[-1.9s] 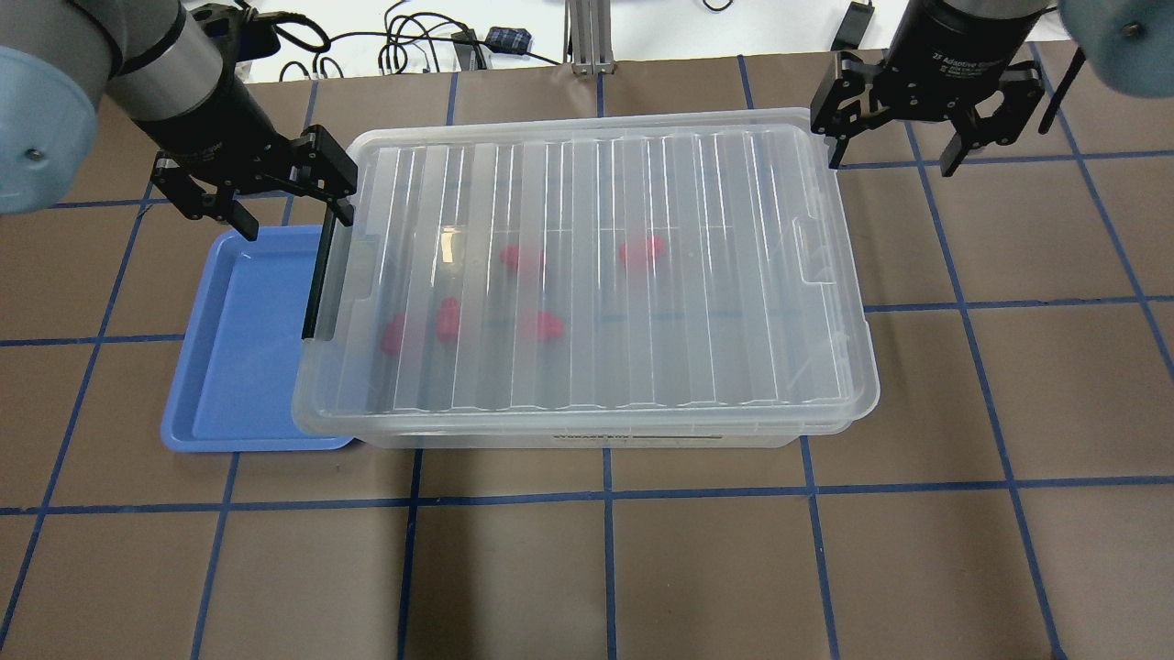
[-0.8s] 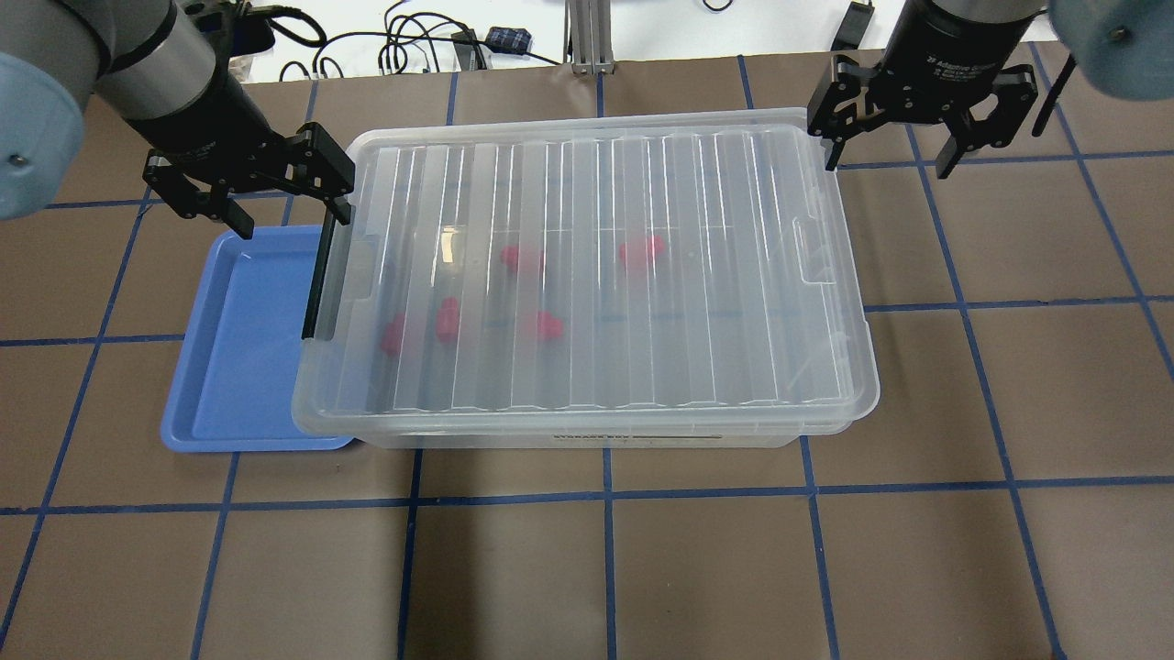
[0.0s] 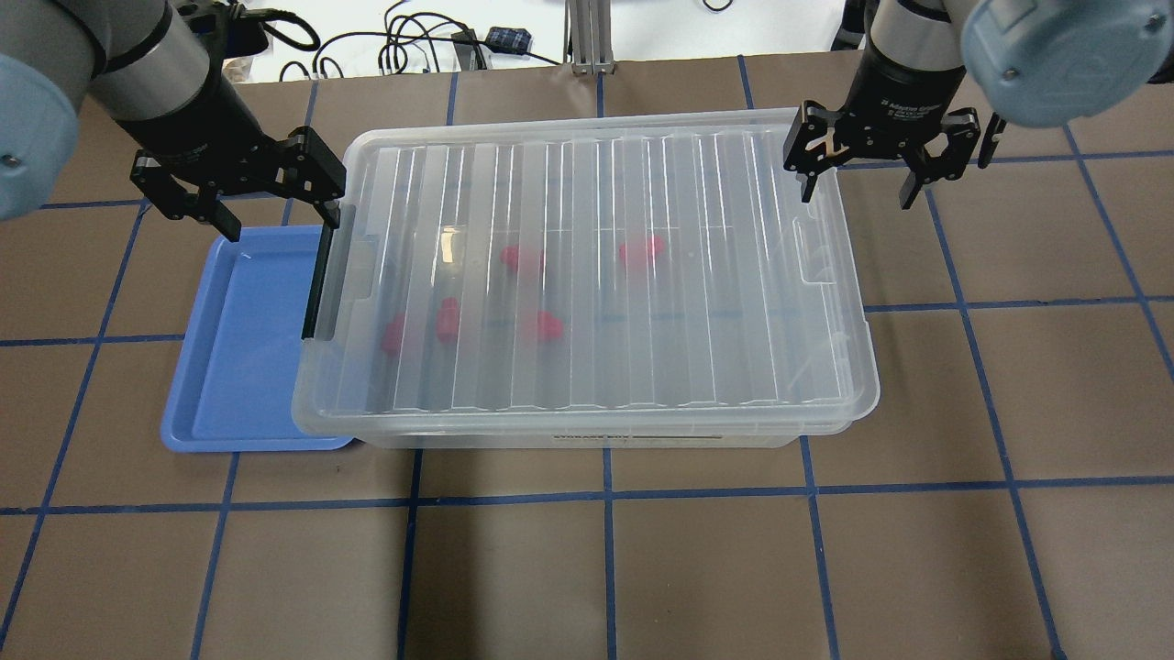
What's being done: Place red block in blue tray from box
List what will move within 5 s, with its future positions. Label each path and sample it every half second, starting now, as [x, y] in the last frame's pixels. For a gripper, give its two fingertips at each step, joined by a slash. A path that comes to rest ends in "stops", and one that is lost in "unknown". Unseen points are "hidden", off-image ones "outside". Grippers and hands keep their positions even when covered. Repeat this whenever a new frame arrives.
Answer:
clear plastic lid: [587, 262] [587, 262] [587, 262] [593, 262] [622, 261] [650, 261] [668, 260] [719, 261] [751, 263] [778, 265] [806, 267]
robot's left gripper: [241, 235]/[332, 222] [240, 236]/[331, 224] [240, 237]/[331, 225] [239, 237]/[331, 225] [241, 238]/[332, 225] [242, 238]/[333, 225] [255, 234]/[343, 221] [267, 235]/[352, 222] [296, 245]/[380, 234] [329, 272]/[403, 264] [365, 292]/[428, 284]
robot's right gripper: [806, 199]/[896, 205] [796, 225]/[877, 226] [803, 237]/[882, 235] [818, 236]/[896, 232] [850, 239]/[930, 232] [883, 238]/[964, 229] [921, 238]/[1002, 227] [962, 239]/[1042, 227] [993, 241]/[1073, 227] [1032, 243]/[1112, 228] [1060, 249]/[1140, 234]

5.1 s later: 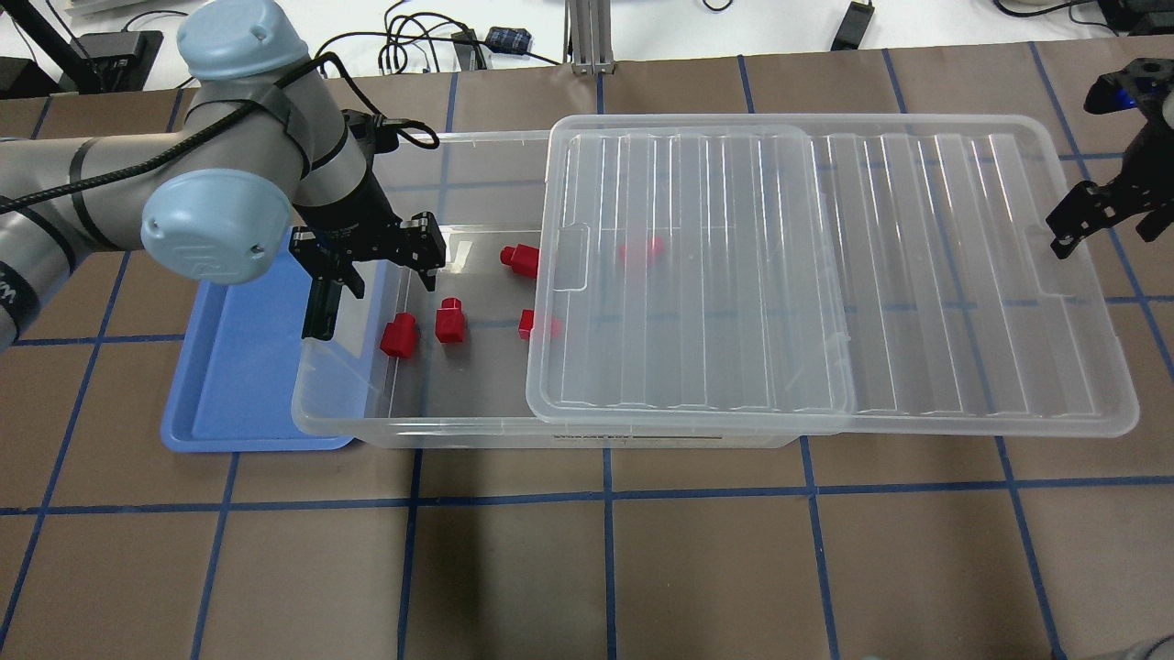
red block: [449, 321] [449, 321] [449, 321] [449, 322] [449, 323] [447, 313] [443, 302] [433, 279] [404, 237] [278, 213] [217, 256]
robot's left gripper: [374, 297]/[434, 290] [399, 321]/[454, 313] [414, 328]/[460, 322] [421, 332]/[465, 325] [425, 337]/[468, 331] [429, 338]/[470, 333] [441, 331]/[459, 328] [431, 287]/[450, 283] [381, 234]/[403, 229] [266, 221]/[289, 215] [208, 277]/[229, 272]
robot's right gripper: [1064, 251]/[1144, 236] [1070, 244]/[1151, 229] [1091, 212]/outside [1045, 176]/[1146, 165] [881, 167]/[980, 170] [842, 171]/[940, 178] [836, 169]/[934, 181] [837, 172]/[936, 183] stops

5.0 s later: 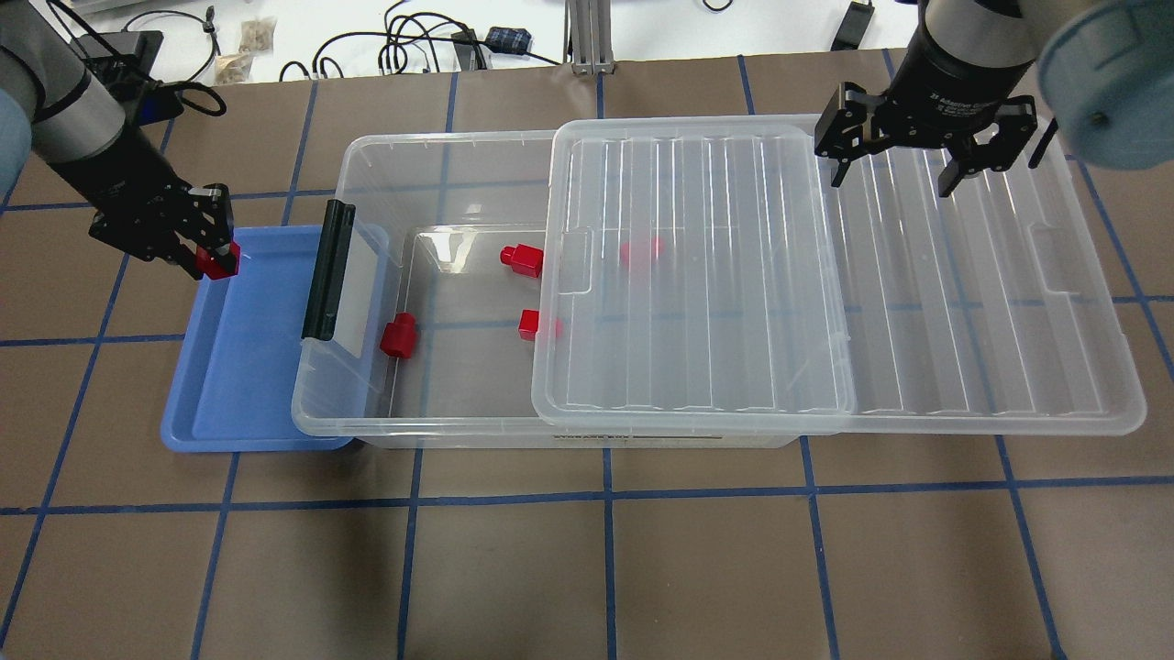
clear plastic lid: [820, 266] [820, 266] [820, 266] [820, 266] [820, 266] [820, 266] [820, 266] [820, 266] [820, 266] [814, 266] [791, 263]
red block: [216, 257] [243, 290] [258, 311] [268, 325] [273, 331] stops
robot's left gripper: [208, 278]/[229, 273] [232, 306]/[250, 303] [248, 328]/[265, 325] [258, 343]/[276, 340] [224, 321]/[278, 312] [177, 244]/[249, 233] [193, 211]/[279, 204] [208, 226]/[297, 219] [229, 250]/[318, 247] [230, 257]/[319, 255] [230, 261]/[320, 258]
robot's right gripper: [839, 178]/[937, 189] [839, 178]/[938, 188] [839, 178]/[937, 188] [839, 177]/[938, 188] [858, 172]/[956, 179] [1005, 173]/[1106, 176] [1150, 224]/outside [1158, 264]/outside [1136, 273]/outside [1103, 277]/outside [1063, 268]/[1143, 275]

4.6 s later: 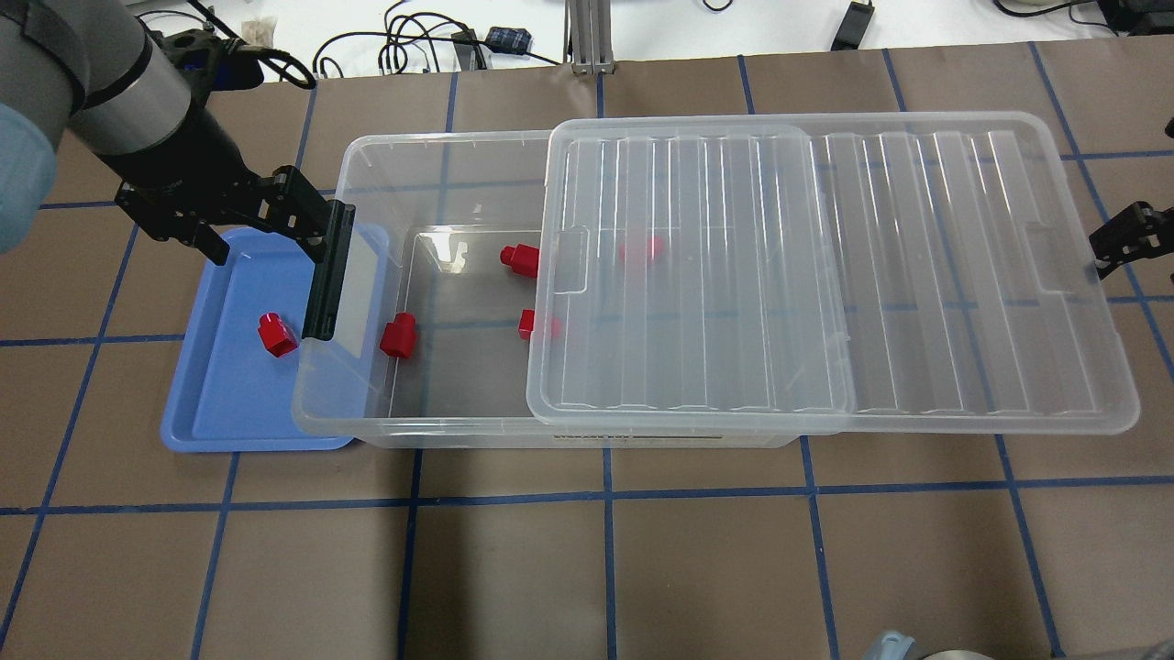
clear plastic lid: [813, 266] [786, 262] [736, 260] [673, 259] [622, 260] [597, 261] stops
robot's right gripper: [1097, 276]/outside [1055, 266]/[1134, 273] [1002, 259]/[1080, 264] [950, 253]/[1028, 260] [894, 251]/[973, 260] [868, 247]/[946, 256] [880, 212]/[962, 220] [912, 156]/[1008, 166] [834, 161]/[935, 172] [802, 172]/[903, 183] [800, 172]/[901, 183]

